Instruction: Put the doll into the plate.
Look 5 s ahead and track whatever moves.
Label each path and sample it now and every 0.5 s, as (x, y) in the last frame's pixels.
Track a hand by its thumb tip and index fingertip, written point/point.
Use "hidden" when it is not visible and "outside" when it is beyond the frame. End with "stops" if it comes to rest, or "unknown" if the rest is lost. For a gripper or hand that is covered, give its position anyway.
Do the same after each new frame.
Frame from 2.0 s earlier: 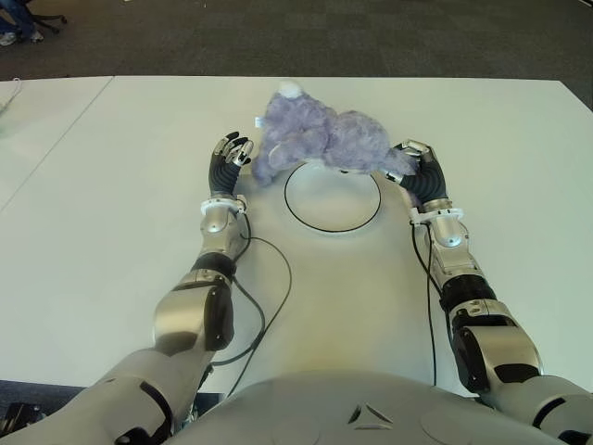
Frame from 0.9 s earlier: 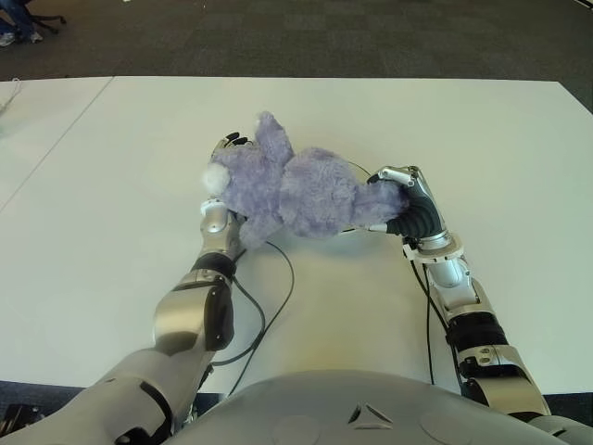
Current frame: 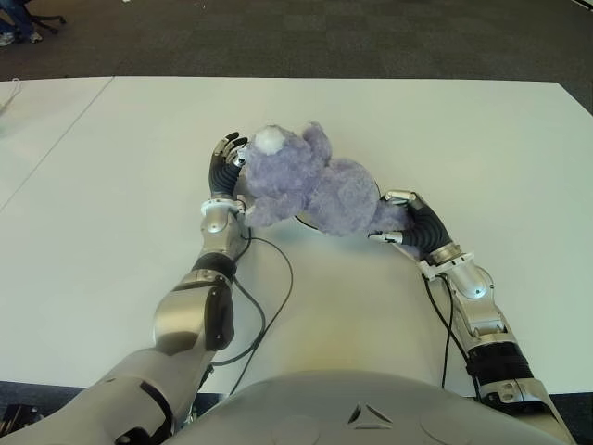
purple plush bunny doll: (317, 185) (309, 196) (309, 196) (308, 196) (306, 195) (307, 193) (311, 188) (315, 184) (323, 175) (329, 169) (334, 165)
right robot hand: (369, 236)/(381, 198) (370, 241)/(367, 208) (364, 244)/(364, 207) (364, 244)/(361, 199) (363, 245)/(358, 199) (362, 236)/(359, 204) (368, 225)/(361, 205) (372, 220)/(365, 203) (378, 214)/(373, 197) (383, 210)/(379, 193) (388, 207)/(384, 190)

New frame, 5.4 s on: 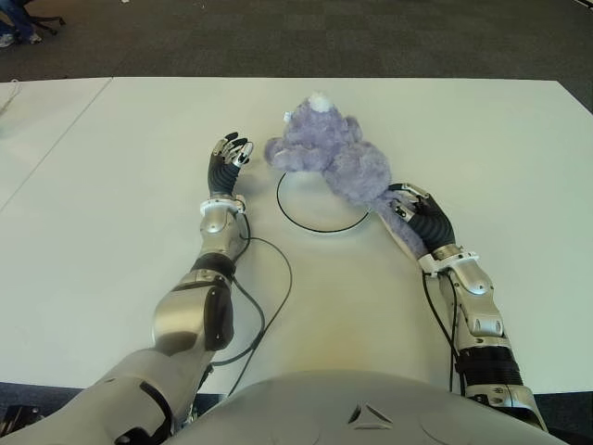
purple plush bunny doll: (339, 161) (331, 170) (326, 174) (319, 184) (314, 187) (314, 186) (317, 184) (321, 182) (324, 181) stops
right robot hand: (392, 204)/(388, 187) (383, 210)/(378, 195) (377, 216)/(372, 200) (370, 224)/(365, 207) (364, 224)/(359, 209) (373, 226)/(358, 203) (377, 223)/(362, 197) (388, 211)/(370, 184) (400, 197)/(381, 171) (414, 189)/(395, 163) (424, 183)/(406, 159)

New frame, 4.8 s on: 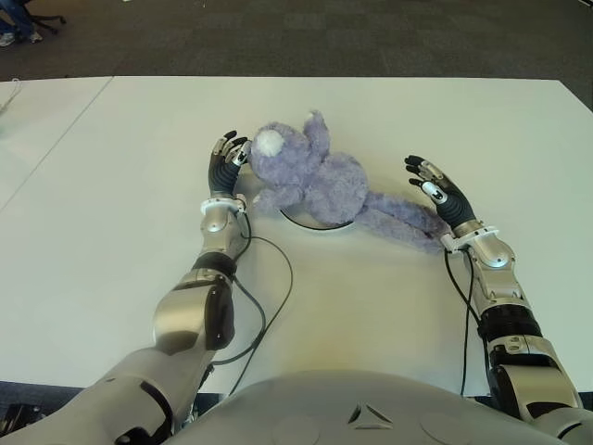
right robot hand: (423, 184)/(405, 159) (432, 177)/(413, 155) (447, 163)/(433, 149) (460, 155)/(453, 146) (462, 154)/(461, 145) (438, 157)/(447, 144) (413, 159)/(432, 142) (394, 159)/(420, 141) (402, 153)/(418, 138) (407, 152)/(415, 137) (409, 152)/(414, 138)

